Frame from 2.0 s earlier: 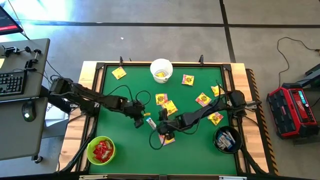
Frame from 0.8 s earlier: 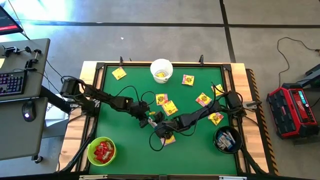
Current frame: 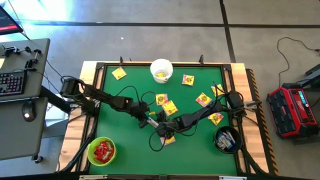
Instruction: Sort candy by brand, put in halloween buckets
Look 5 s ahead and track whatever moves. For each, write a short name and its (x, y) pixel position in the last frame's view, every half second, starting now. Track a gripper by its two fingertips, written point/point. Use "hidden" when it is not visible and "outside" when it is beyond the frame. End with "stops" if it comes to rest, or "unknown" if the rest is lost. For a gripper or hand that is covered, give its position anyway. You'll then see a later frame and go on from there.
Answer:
white and blue candy bar: (153, 123) (153, 123) (152, 122) (153, 123) (153, 123) (152, 123) (152, 122) (152, 122) (162, 116) (189, 115) (217, 128)
robot's left gripper: (146, 118)/(146, 119) (144, 118)/(144, 118) (145, 118)/(145, 118) (146, 118)/(146, 119) (146, 119)/(146, 119) (146, 119)/(146, 119) (146, 119)/(146, 120) (146, 119)/(146, 120) (148, 111)/(149, 113) (149, 106)/(150, 109) (149, 106)/(150, 109)
robot's right gripper: (158, 126)/(156, 120) (158, 126)/(156, 120) (159, 126)/(157, 120) (158, 126)/(155, 120) (161, 127)/(157, 122) (158, 126)/(153, 122) (156, 125)/(153, 121) (154, 122)/(153, 122) (160, 116)/(160, 116) (187, 110)/(187, 110) (224, 128)/(224, 127)

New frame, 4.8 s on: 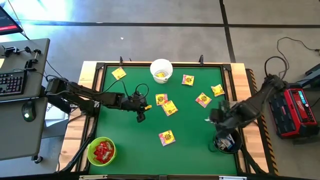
white and blue candy bar: (210, 120) (224, 138) hidden hidden hidden hidden (223, 140) stops
robot's left gripper: (149, 106)/(150, 109) (149, 106)/(150, 109) (149, 106)/(150, 109) (149, 106)/(150, 109) (149, 106)/(150, 109) (149, 107)/(149, 109) (140, 111)/(141, 111) (127, 105)/(129, 109) (124, 103)/(127, 107) (135, 100)/(135, 100) (154, 78)/(155, 78)
robot's right gripper: (211, 119)/(211, 119) (231, 132)/(231, 132) (227, 140)/(228, 138) (227, 141)/(229, 136) (221, 131)/(221, 131) (205, 121)/(205, 121) (182, 118)/(182, 118) (180, 114)/(180, 114) stops

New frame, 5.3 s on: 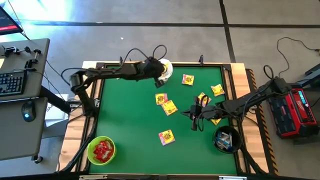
yellow and pink candy packet: (188, 80) (188, 80) (188, 80) (188, 80) (186, 79) (186, 79) (186, 78) (186, 78) (179, 75) (168, 71) (160, 69)
robot's left gripper: (162, 71)/(162, 71) (164, 71)/(165, 72) (168, 72)/(170, 77) (164, 81)/(165, 86) (157, 98)/(158, 103) (155, 101)/(156, 106) (155, 103)/(156, 109) stops
robot's right gripper: (181, 113)/(181, 113) (181, 111)/(181, 111) (185, 95)/(187, 91) (186, 86)/(189, 82) (185, 85)/(187, 83) (182, 81)/(182, 81) (184, 81)/(187, 77) (185, 83)/(189, 78) (184, 80)/(184, 79) (167, 70)/(167, 70) (162, 70)/(162, 69)

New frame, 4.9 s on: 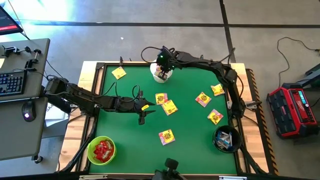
yellow candy packet: (170, 107) (170, 107) (170, 107) (170, 107) (170, 107) (169, 108) (167, 105) (162, 71) (163, 69) (162, 71) (161, 73)
robot's right gripper: (162, 69)/(162, 69) (163, 70)/(165, 66) (162, 71)/(162, 71) (169, 91)/(169, 91) (173, 105)/(175, 102) (170, 107)/(171, 105) (168, 103)/(168, 103) (164, 72)/(164, 72) (165, 66)/(165, 66) (168, 79)/(170, 74) (195, 100)/(199, 95)

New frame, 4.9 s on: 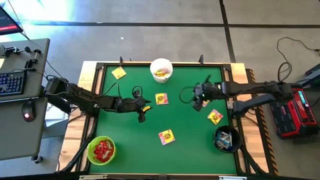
yellow and pink candy packet: (203, 100) (203, 99) (202, 98) (194, 94) (171, 77) (165, 73) (162, 72) stops
robot's left gripper: (152, 103)/(153, 108) (152, 103)/(153, 108) (152, 103)/(153, 108) (152, 103)/(153, 108) (152, 103)/(153, 108) (150, 100)/(152, 105) (148, 95)/(150, 99) (139, 88)/(140, 88) (125, 84)/(126, 86) (121, 79)/(123, 82) (116, 76)/(118, 80)
robot's right gripper: (191, 98)/(194, 93) (200, 97)/(204, 93) (200, 98)/(204, 95) (196, 93)/(197, 93) (172, 75)/(172, 75) (162, 66)/(162, 66) (160, 71)/(163, 68) (168, 66)/(169, 65) (179, 82)/(179, 82) (179, 87)/(179, 87) (179, 87)/(179, 87)

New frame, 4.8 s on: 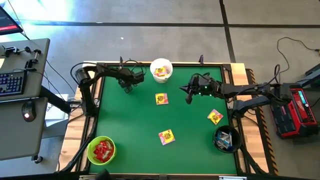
robot's left gripper: (118, 78)/(120, 81) (116, 75)/(118, 79) (116, 75)/(118, 77) (117, 77)/(117, 77) (122, 74)/(122, 74) (142, 64)/(142, 64) (159, 64)/(159, 64) (159, 65)/(159, 66) (163, 85)/(163, 90) (158, 99)/(158, 104) (156, 97)/(158, 103)
robot's right gripper: (179, 87)/(179, 87) (179, 87)/(179, 87) (179, 87)/(179, 87) (179, 87)/(179, 87) (179, 88)/(179, 88) (178, 91)/(178, 91) (179, 91)/(179, 91) (179, 92)/(179, 92) (179, 94)/(179, 94) (178, 99)/(178, 99) (178, 99)/(178, 99)

